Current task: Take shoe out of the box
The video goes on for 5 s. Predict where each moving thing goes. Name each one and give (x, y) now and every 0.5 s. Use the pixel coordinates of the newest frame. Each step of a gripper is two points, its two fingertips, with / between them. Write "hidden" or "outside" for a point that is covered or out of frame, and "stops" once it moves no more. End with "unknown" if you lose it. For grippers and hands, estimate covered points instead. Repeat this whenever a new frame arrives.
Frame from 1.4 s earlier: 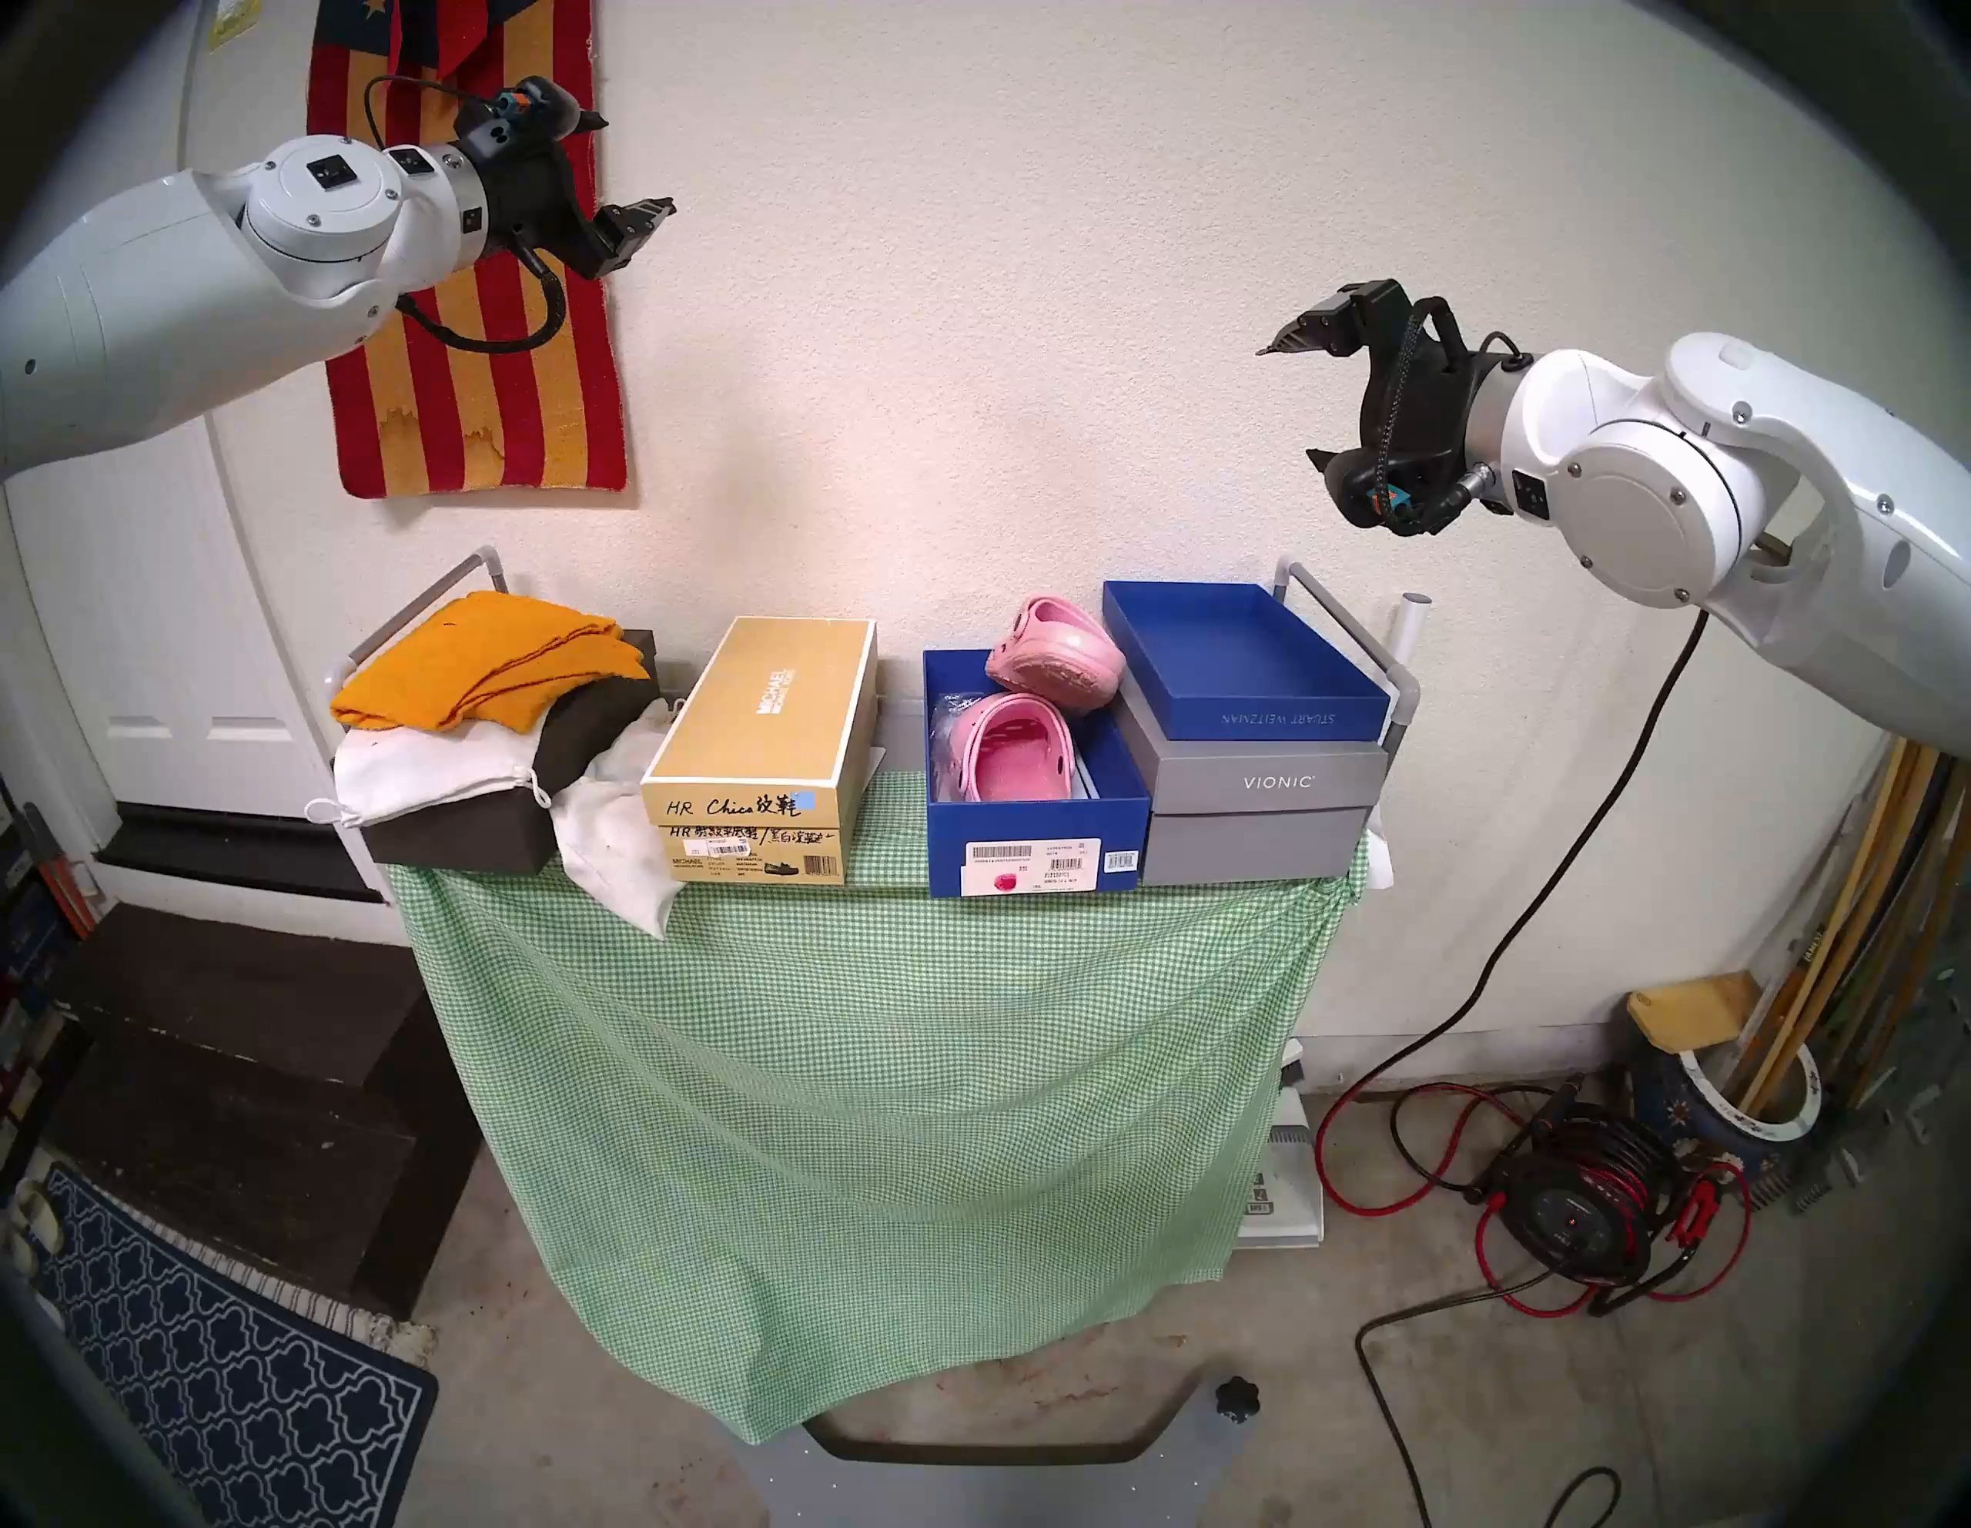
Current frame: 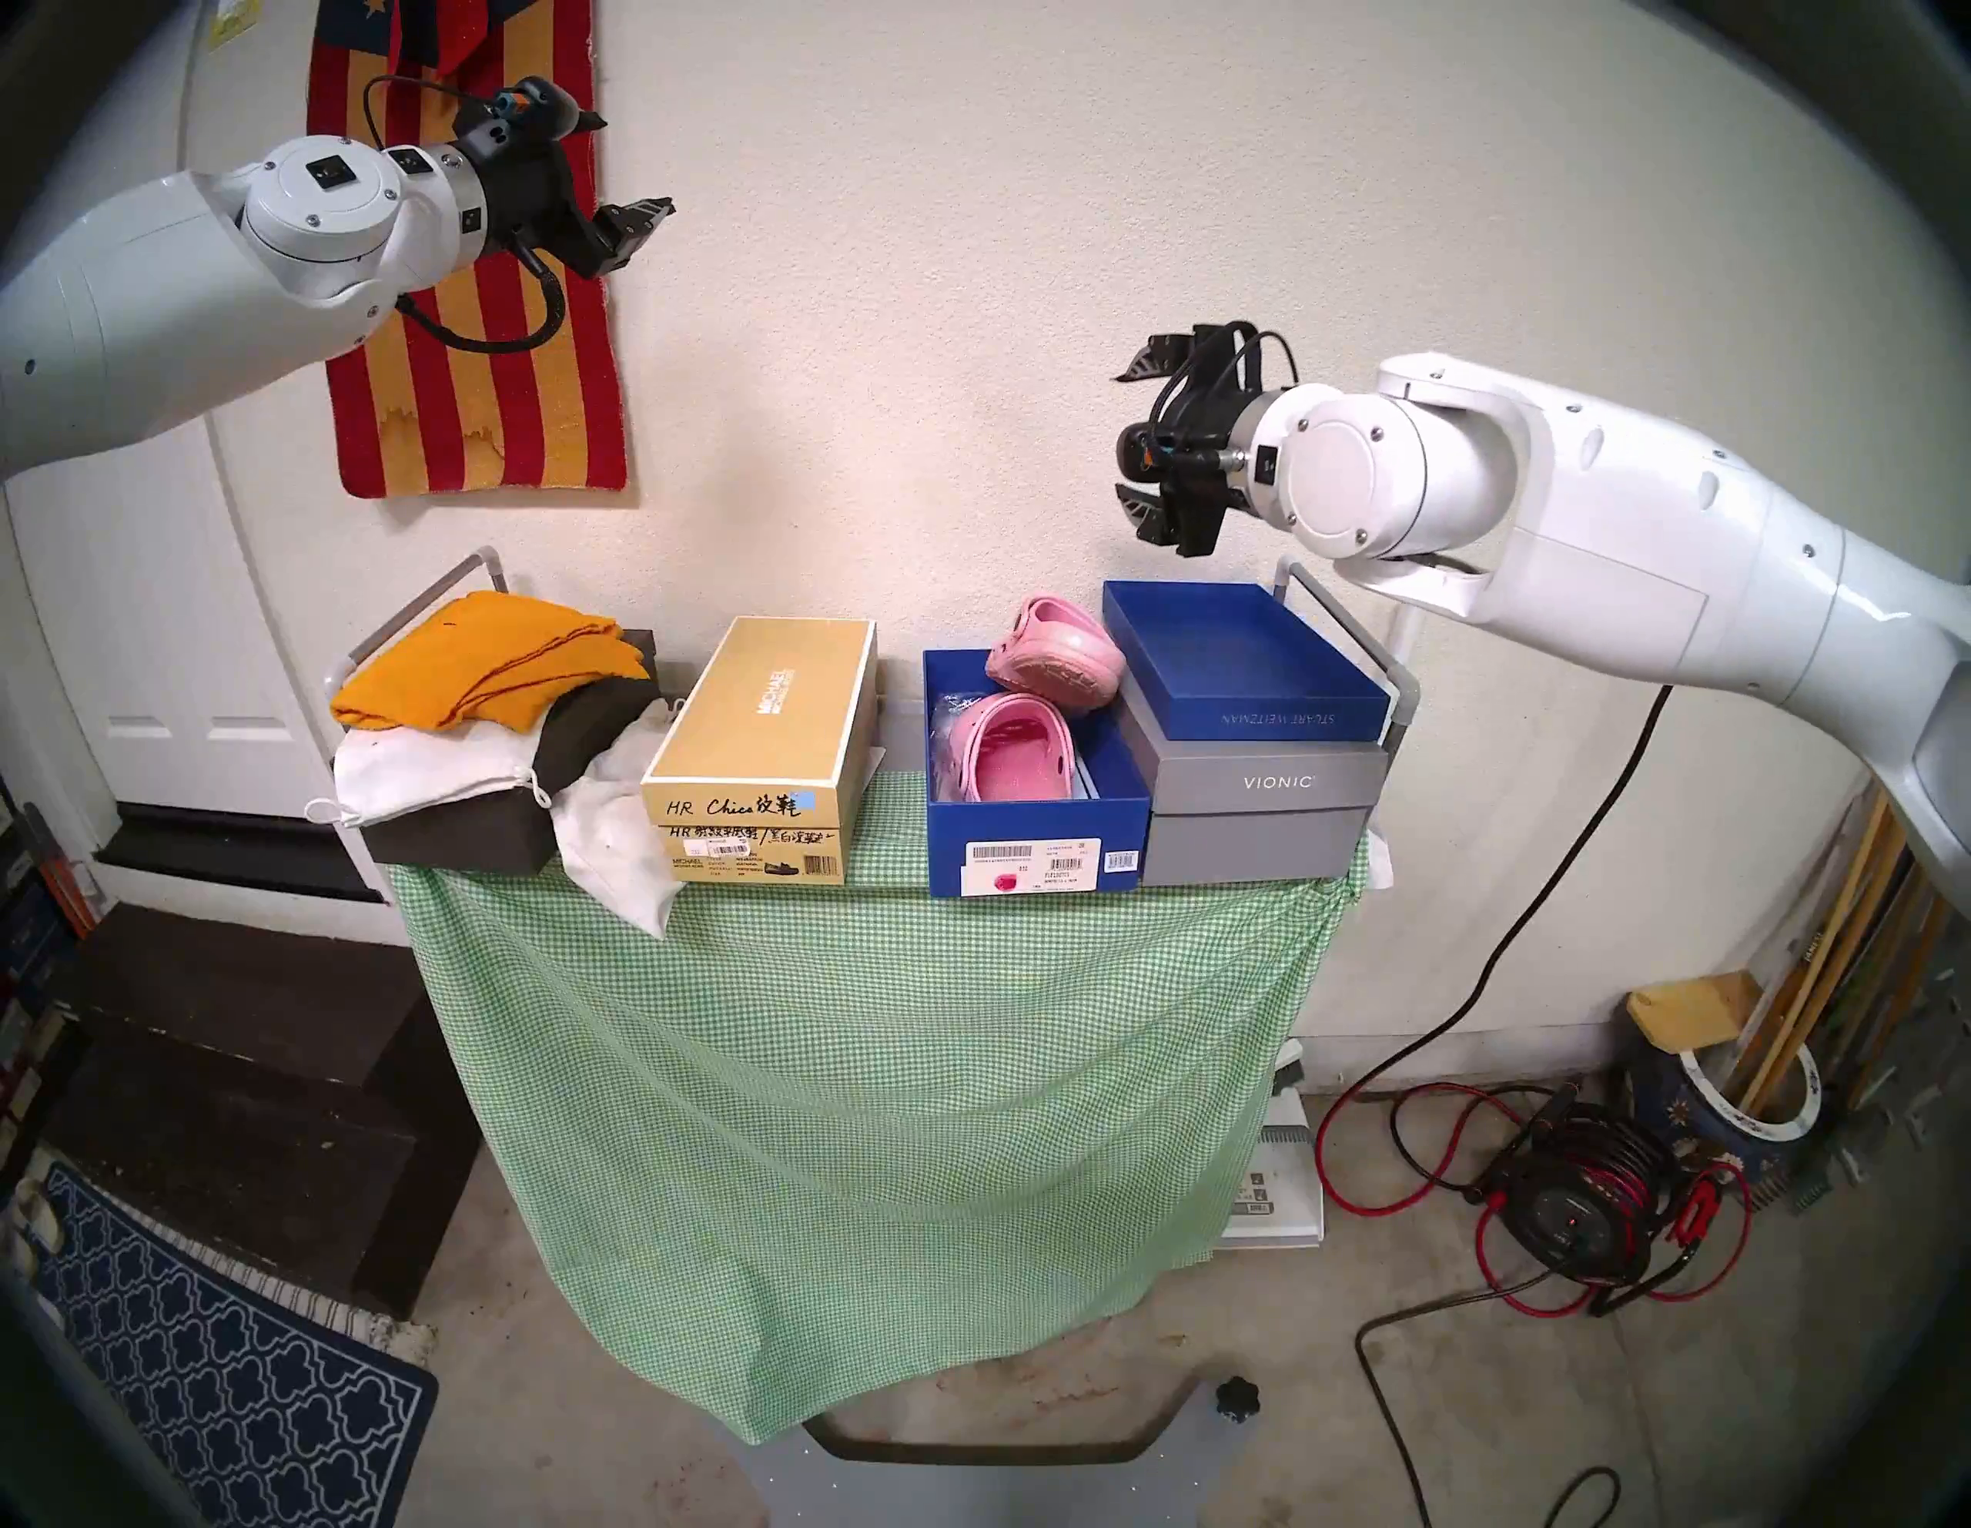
pink clog shoe: (1056, 653) (1056, 653) (1056, 653) (1056, 653) (1056, 655) (1046, 652) (1033, 632) (1038, 596) (1044, 561) (1065, 543) (1122, 538)
pink clog shoe: (1010, 758) (1010, 758) (1010, 758) (1010, 758) (1010, 758) (1006, 758) (995, 757) (979, 754) stops
open blue shoebox: (1035, 773) (1035, 773) (1035, 773) (1035, 773) (1035, 773) (1031, 772) (1017, 770) (996, 768) (979, 767) stops
right gripper: (1115, 379)/(1115, 487) (1083, 422)/(1089, 523) (1051, 465)/(1064, 559) (1019, 508)/(1038, 595) (1019, 539)/(1067, 618) (1013, 576)/(1067, 629) (1006, 588)/(1040, 609) (1010, 549)/(1039, 567) (1013, 508)/(1038, 524) (1029, 488)/(1051, 504) (1078, 486)/(1100, 506)

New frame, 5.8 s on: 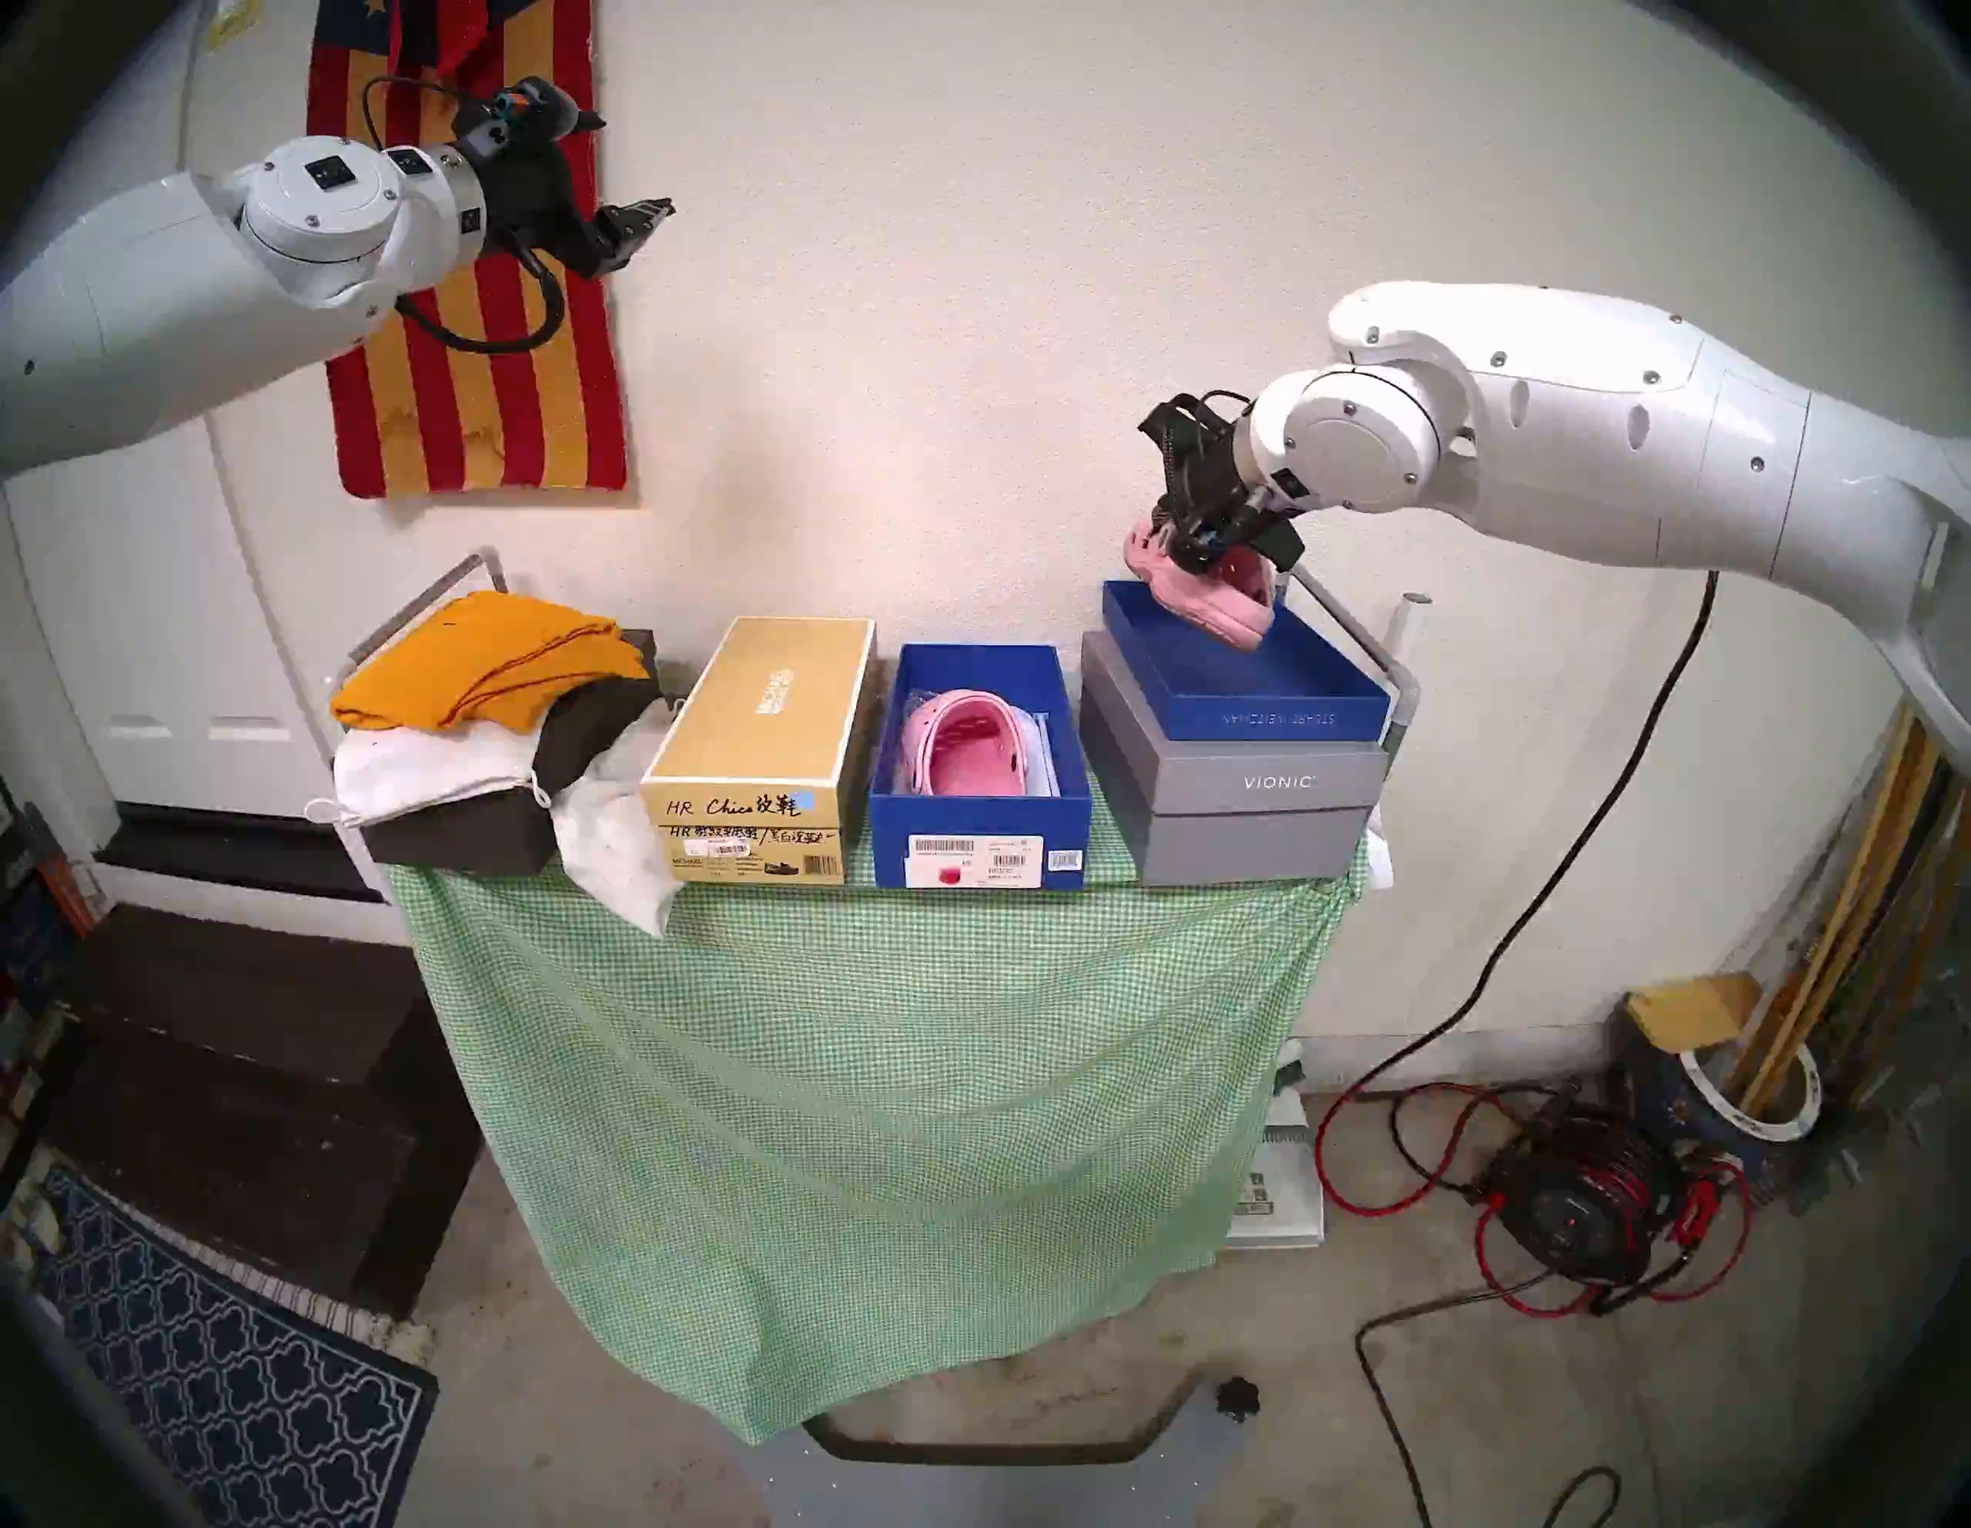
pink clog shoe: (1201, 582) (1210, 605) (1201, 632) stops
left gripper: (674, 206)/(607, 123) (674, 206)/(607, 123) (674, 206)/(607, 123) (674, 206)/(607, 123) (674, 206)/(607, 123) (674, 206)/(607, 123) (674, 206)/(607, 123) (674, 206)/(607, 123) (728, 160)/(666, 68) (805, 201)/(757, 105) (873, 321)/(843, 228)
right gripper: (1155, 533)/(1176, 558) (1166, 535)/(1200, 573) (1155, 508)/(1220, 579) (1174, 389)/(1204, 485) (1204, 317)/(1197, 427) (1252, 313)/(1205, 417) (1305, 292)/(1227, 376) (1375, 302)/(1282, 333) (1413, 331)/(1318, 317) stops

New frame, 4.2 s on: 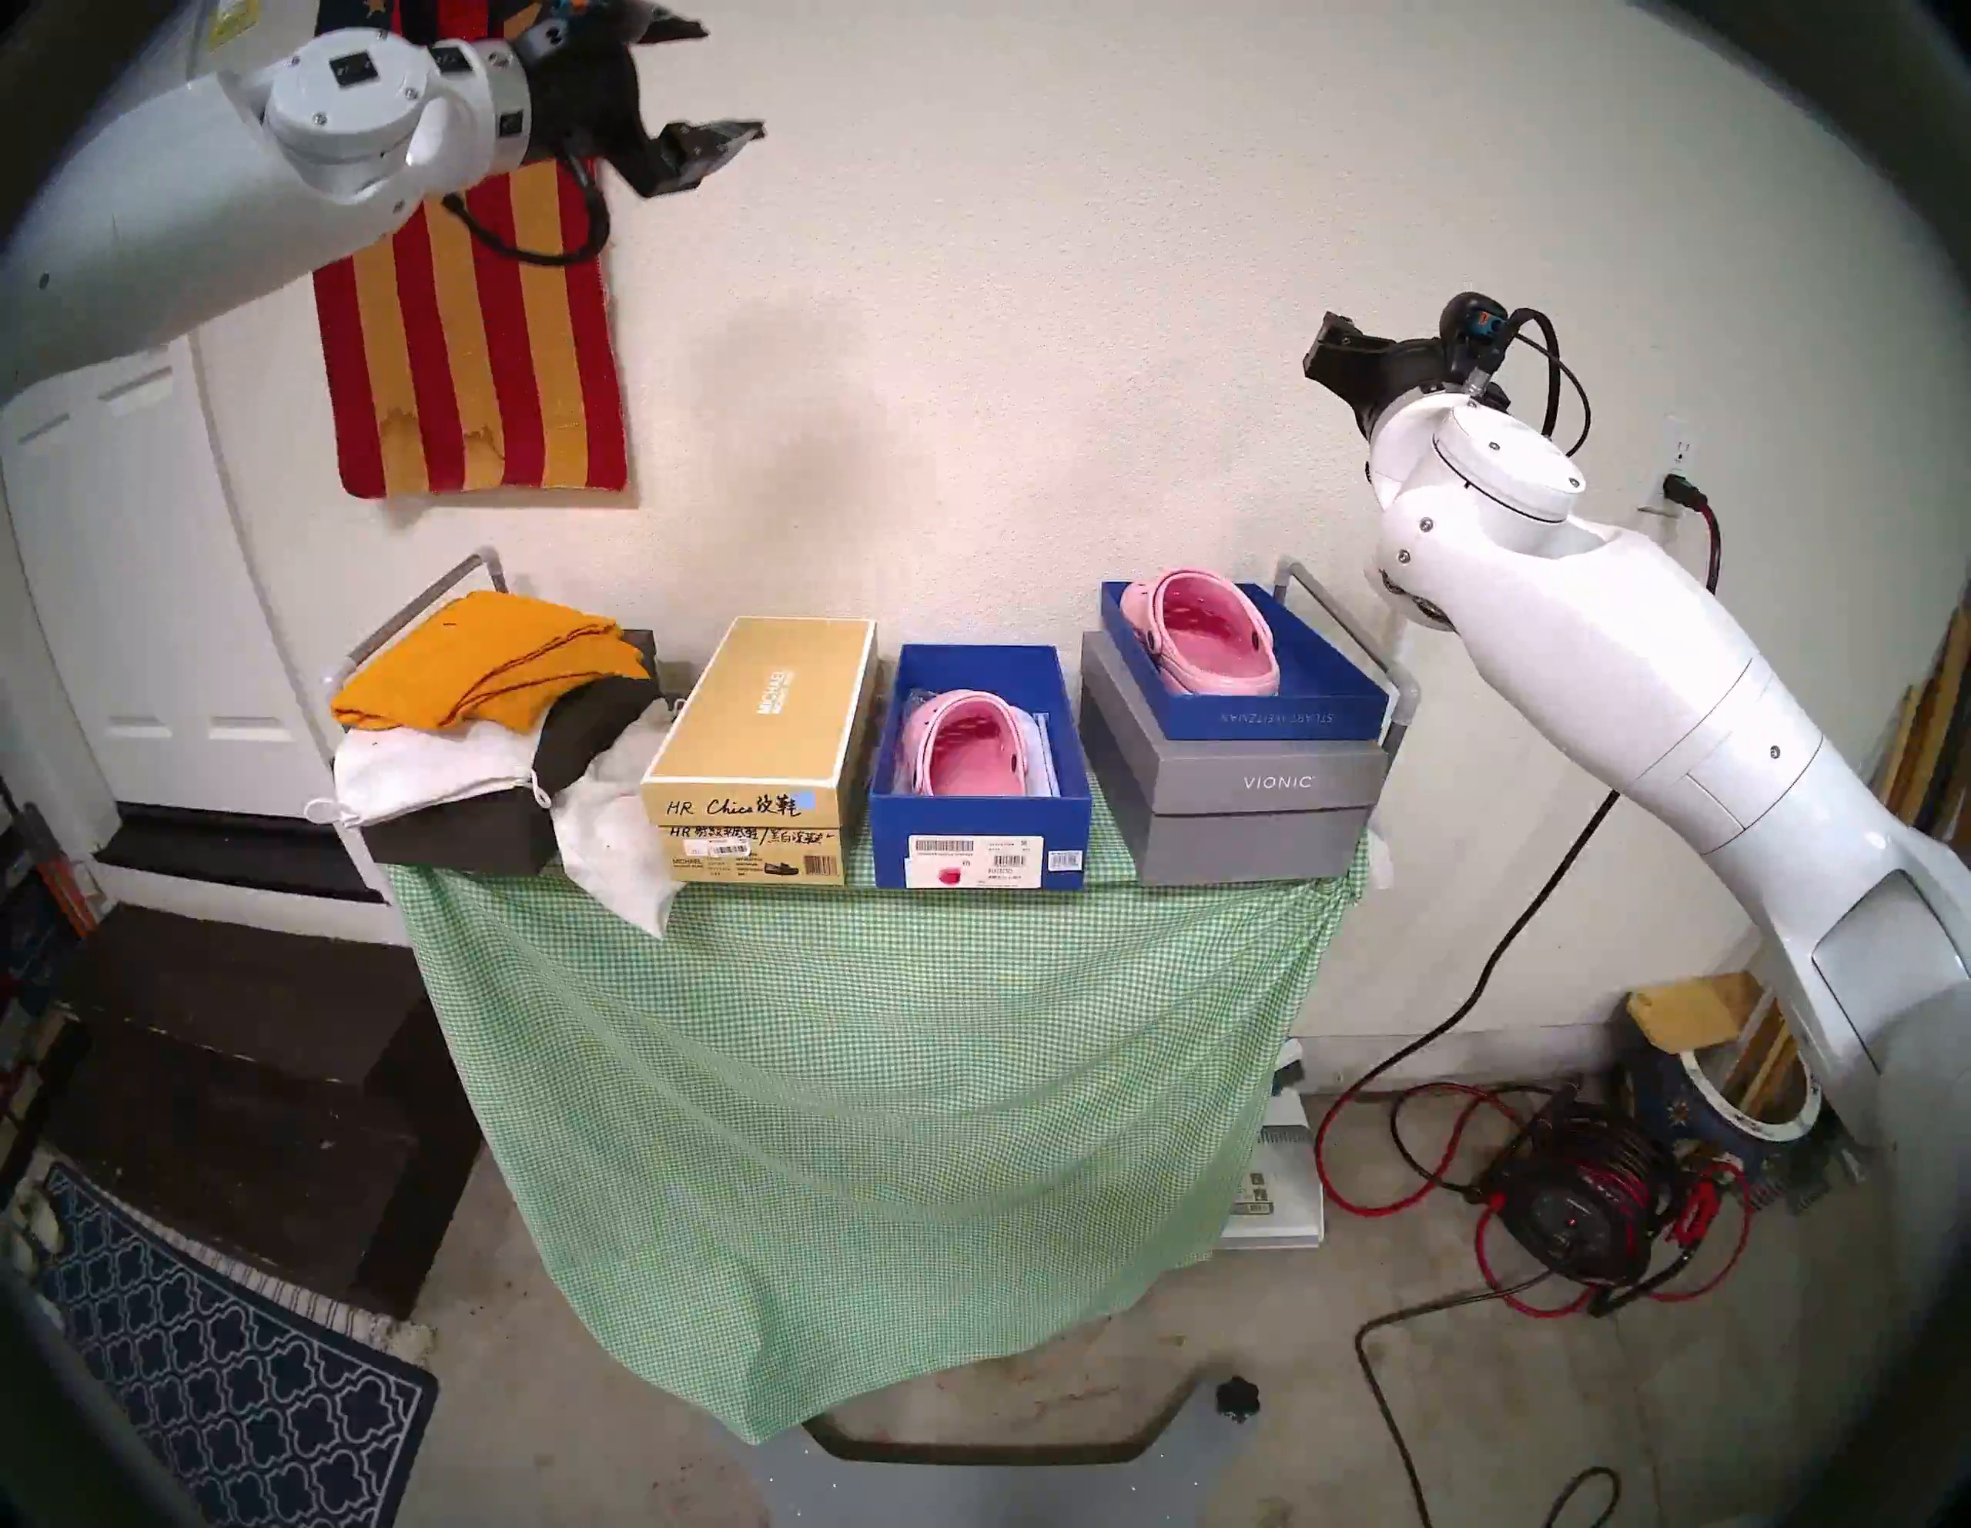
left gripper: (764, 129)/(705, 31) (832, 249)/(791, 154) (900, 369)/(877, 277) (971, 475)/(962, 386) (1052, 526)/(1043, 437) (1046, 548)/(1037, 461) (984, 680)/(985, 608) (952, 758)/(961, 690) (958, 752)/(964, 687) (973, 749)/(976, 681) (962, 731)/(965, 676)

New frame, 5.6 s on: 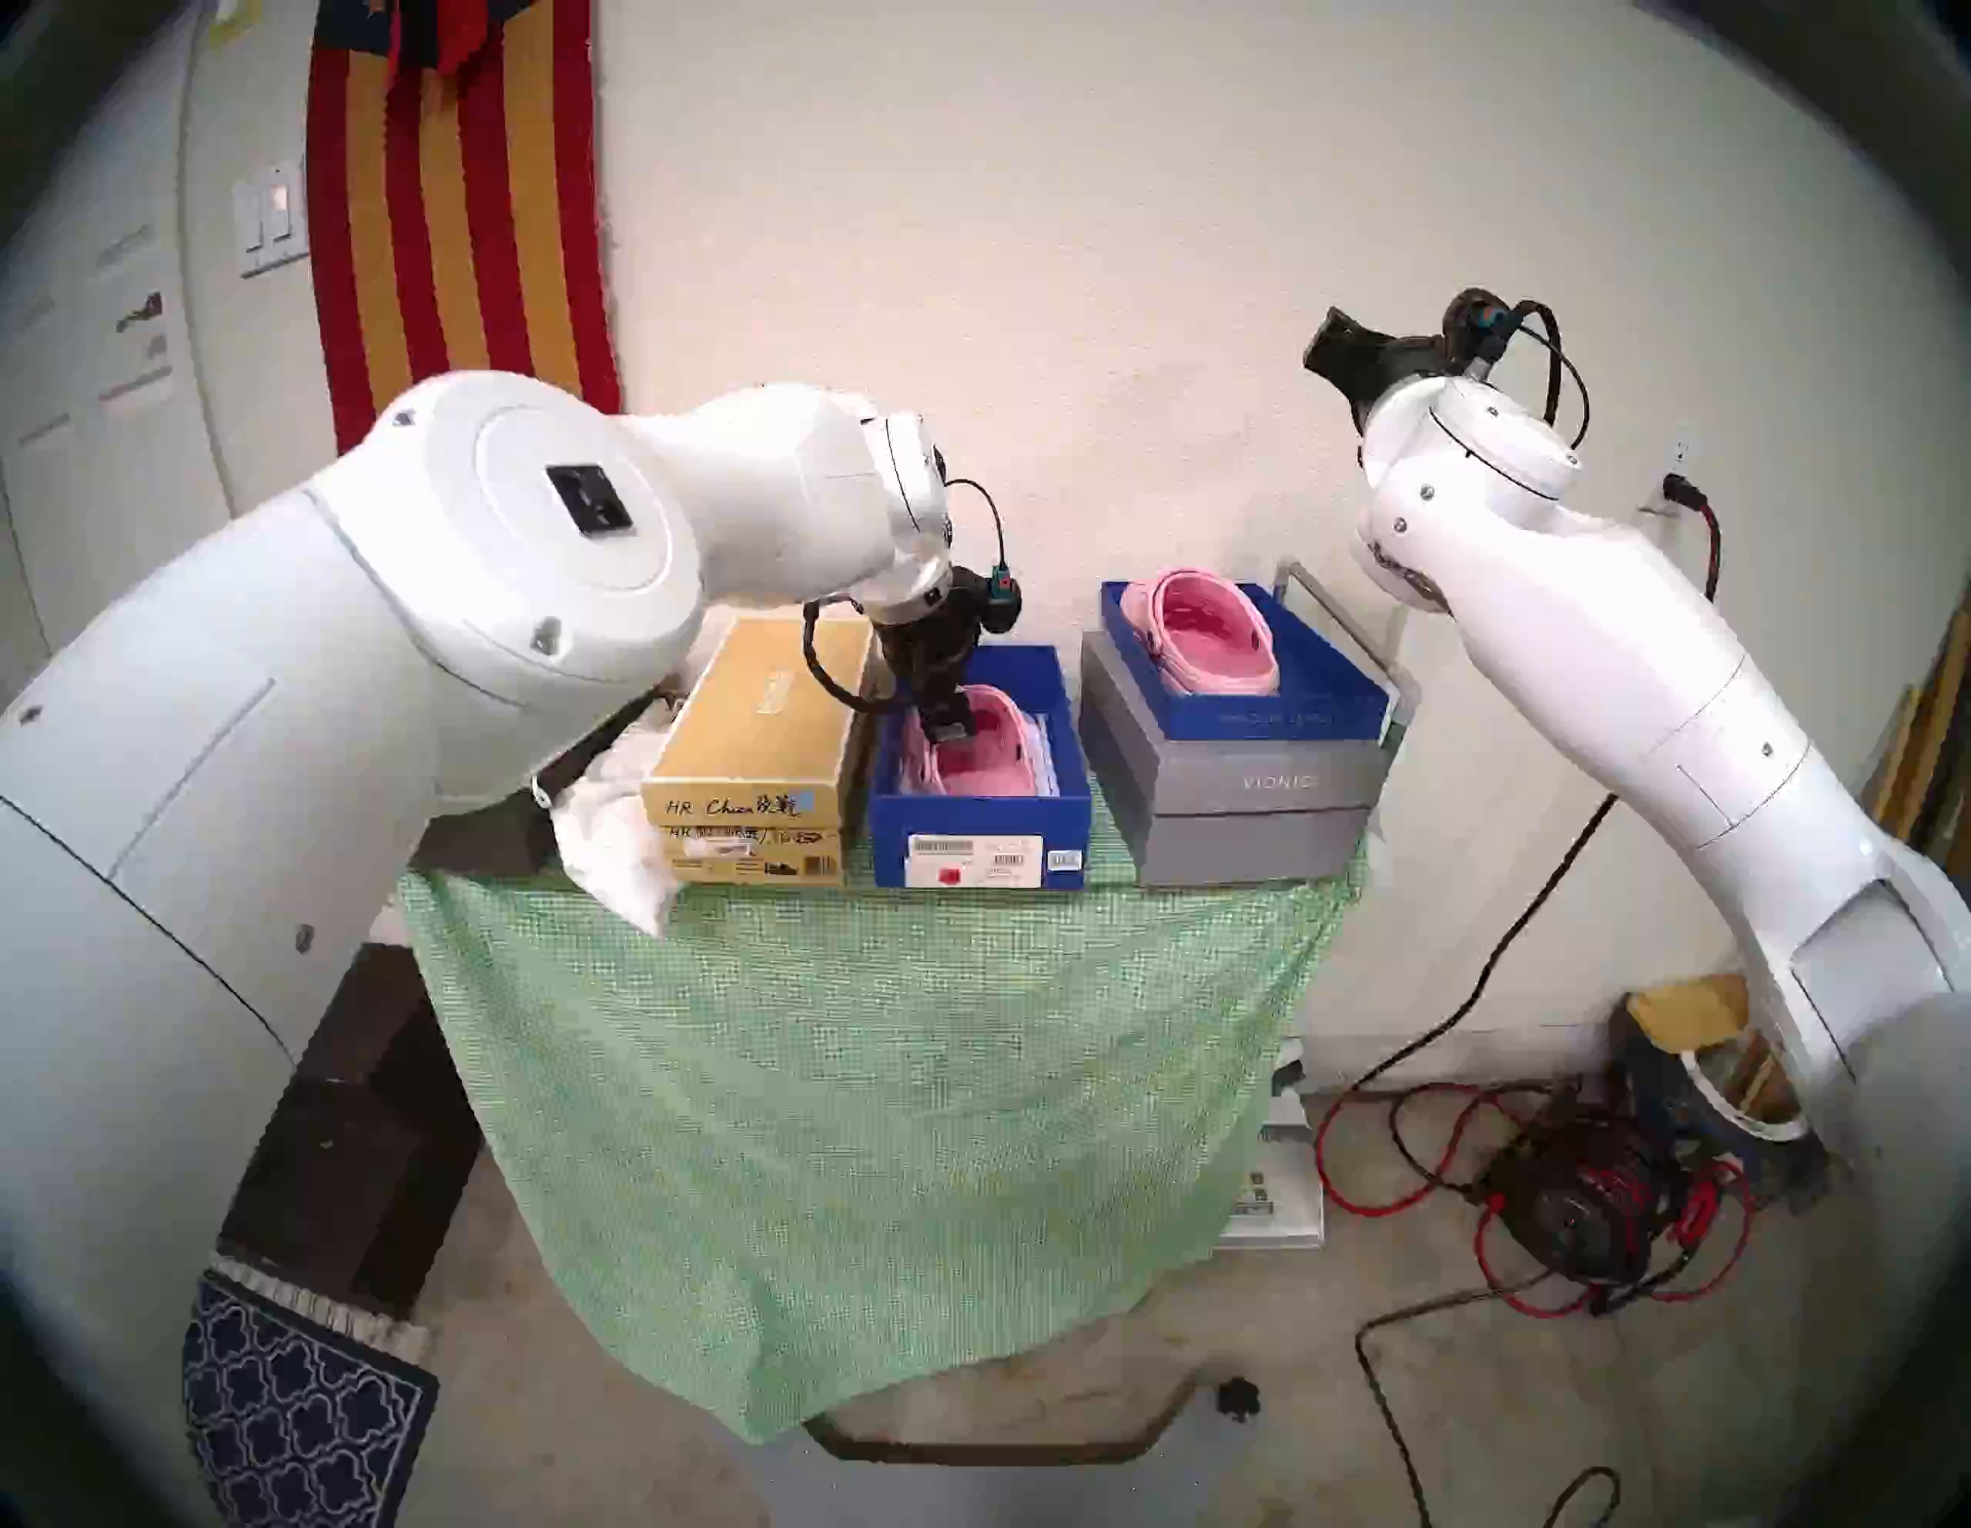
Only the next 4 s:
pink clog shoe: (970, 749) (975, 756) (957, 709) (921, 650) (851, 611) (791, 626) (765, 651) (743, 672) (733, 672)
left gripper: (952, 736)/(958, 693) (967, 726)/(971, 701) (965, 673)/(968, 653) (939, 613)/(942, 595) (869, 571)/(873, 553) (802, 593)/(803, 562) (774, 644)/(764, 582) (743, 672)/(723, 586) (699, 610)/(671, 527)

